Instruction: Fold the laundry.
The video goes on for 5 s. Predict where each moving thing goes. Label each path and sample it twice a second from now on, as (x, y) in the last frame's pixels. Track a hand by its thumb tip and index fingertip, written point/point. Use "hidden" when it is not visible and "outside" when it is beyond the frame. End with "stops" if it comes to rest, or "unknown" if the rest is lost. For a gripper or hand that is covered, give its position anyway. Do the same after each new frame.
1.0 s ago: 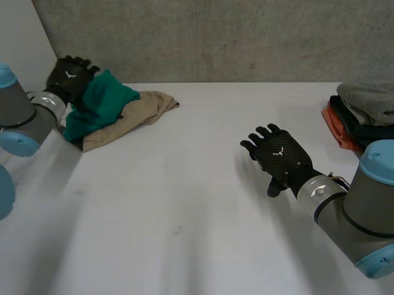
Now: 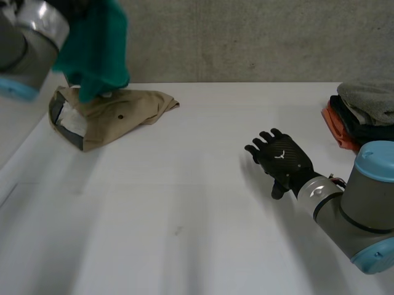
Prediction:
green towel: (92, 48) (140, 88) (187, 127) (234, 167) (220, 178) (209, 187) (211, 183) (214, 180) (217, 179) stops
left robot hand: (83, 14)/(97, 1) (121, 65)/(137, 48) (160, 117)/(176, 95) (198, 169)/(215, 141) (164, 174)/(179, 133) (136, 177)/(149, 125) (130, 172)/(145, 122) (124, 167)/(141, 118) (127, 169)/(145, 137) (126, 103)/(138, 69) (132, 110)/(144, 67)
right robot hand: (276, 197)/(246, 147) (280, 180)/(256, 141) (283, 163)/(267, 134) (287, 146)/(278, 128) (286, 179)/(267, 142) (287, 204)/(259, 153) (294, 197)/(266, 147) (301, 190)/(274, 142) (288, 174)/(266, 141) (296, 95)/(287, 75) (286, 118)/(279, 100)

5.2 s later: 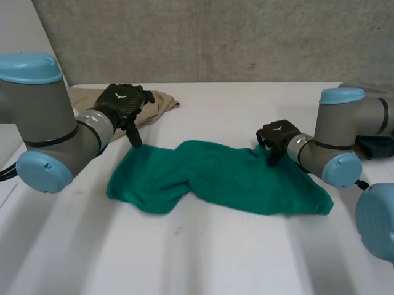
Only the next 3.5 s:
green towel: (219, 179) (220, 131) (221, 83) (216, 113) (209, 162) (206, 159) (213, 79) (219, 15)
left robot hand: (137, 146)/(152, 101) (130, 102)/(139, 72) (123, 59)/(125, 42) (115, 106)/(124, 79) (105, 176)/(127, 133) (96, 170)/(110, 154) outside outside
right robot hand: (271, 163)/(261, 146) (290, 107)/(282, 92) (308, 51)/(302, 38) (304, 101)/(284, 83) (294, 178)/(256, 154) (327, 167)/(305, 151) (344, 85)/(332, 71) (358, 20)/(353, 7)

